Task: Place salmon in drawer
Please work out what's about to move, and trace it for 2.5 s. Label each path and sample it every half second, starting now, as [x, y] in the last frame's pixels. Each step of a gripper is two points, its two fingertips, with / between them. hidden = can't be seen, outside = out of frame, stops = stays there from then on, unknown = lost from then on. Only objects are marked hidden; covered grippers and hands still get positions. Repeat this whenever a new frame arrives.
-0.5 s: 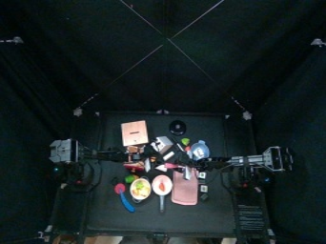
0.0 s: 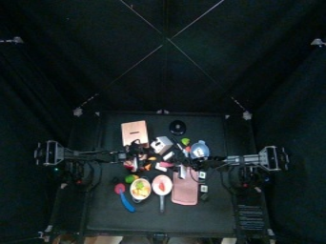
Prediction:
pink salmon piece: [167, 165] [155, 160] [142, 156] [135, 154] [135, 156] [134, 159]
robot's left gripper: [151, 152]/[153, 162] [132, 143]/[135, 153] [122, 139]/[126, 147] stops
robot's right gripper: [166, 169]/[167, 162] [147, 167]/[148, 160] [136, 160]/[138, 154] [135, 158]/[137, 152] [134, 160]/[137, 153] [133, 161]/[137, 152]

